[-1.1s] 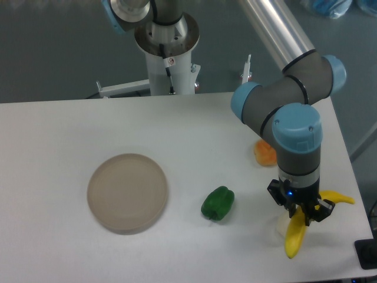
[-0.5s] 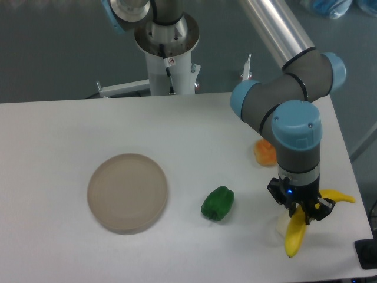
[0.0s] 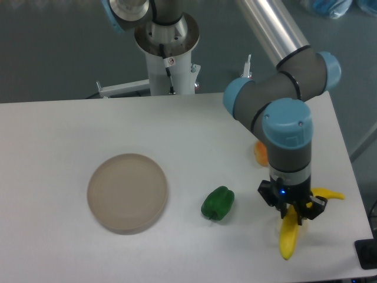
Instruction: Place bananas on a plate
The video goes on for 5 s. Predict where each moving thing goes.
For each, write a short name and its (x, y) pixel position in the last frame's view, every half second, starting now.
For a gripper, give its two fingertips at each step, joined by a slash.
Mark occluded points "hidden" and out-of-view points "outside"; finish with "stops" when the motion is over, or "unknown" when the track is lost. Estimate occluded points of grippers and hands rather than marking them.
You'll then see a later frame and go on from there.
yellow banana: (300, 216) (262, 190) (222, 184) (181, 178) (141, 172) (134, 180) (128, 183) (126, 184) stops
gripper: (301, 222)/(290, 218) (261, 197)/(250, 195) (202, 177)/(192, 176) (151, 174)/(141, 173) (138, 178)/(130, 177) (132, 186)/(124, 185) (125, 189)/(117, 187) (122, 188)/(114, 186) (122, 189)/(113, 187) (125, 189)/(111, 186) (130, 190)/(110, 186)

